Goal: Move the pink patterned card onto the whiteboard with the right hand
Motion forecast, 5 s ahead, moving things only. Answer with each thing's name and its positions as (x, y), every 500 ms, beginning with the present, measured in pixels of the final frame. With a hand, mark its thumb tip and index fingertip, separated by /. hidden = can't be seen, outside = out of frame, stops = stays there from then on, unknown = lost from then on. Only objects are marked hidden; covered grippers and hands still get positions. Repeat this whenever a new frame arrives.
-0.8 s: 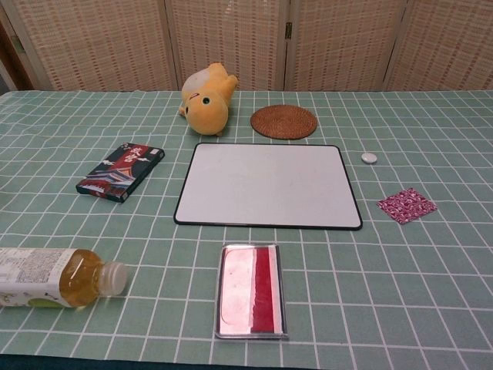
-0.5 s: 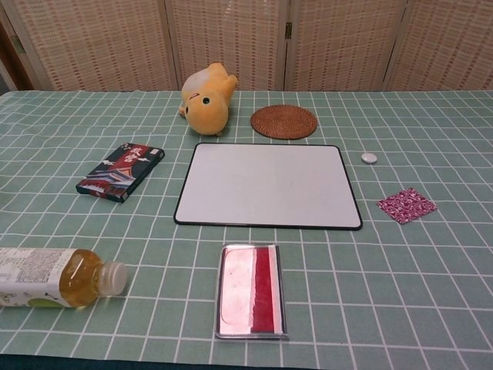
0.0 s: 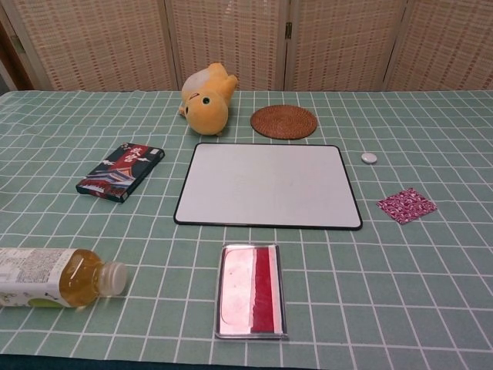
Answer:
pink patterned card: (407, 206) (407, 206) (407, 206) (406, 206) (405, 206) (406, 206) (407, 206) (396, 196) (369, 183) (303, 179) (290, 183)
right robot hand: outside (464, 183)/(436, 160) (434, 209)/(405, 188) (426, 211)/(390, 189) (423, 216)/(388, 193) (422, 217)/(390, 194) (422, 217)/(393, 195) (412, 206)/(385, 183) (387, 193)/(362, 171) (320, 189)/(297, 169) (323, 172)/(294, 140)

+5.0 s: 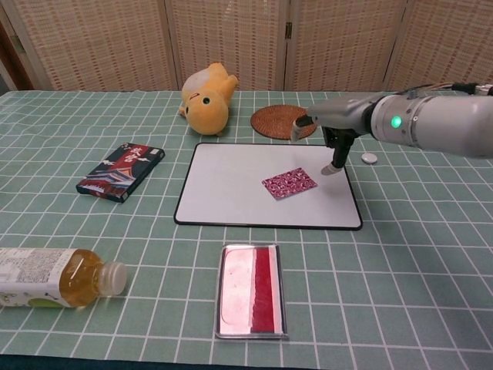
round white magnet: (369, 158) (369, 158) (369, 158) (369, 158) (366, 157) (345, 153) (307, 160) (291, 179) (289, 182) stops
right robot hand: (323, 172)/(294, 140) (371, 155)/(354, 131) (378, 161)/(364, 150) (373, 163)/(364, 153) (369, 161)/(361, 151) (348, 159)/(340, 148) (310, 167)/(301, 155) (299, 180)/(283, 167) (329, 157)/(308, 138) (370, 128)/(351, 108) outside

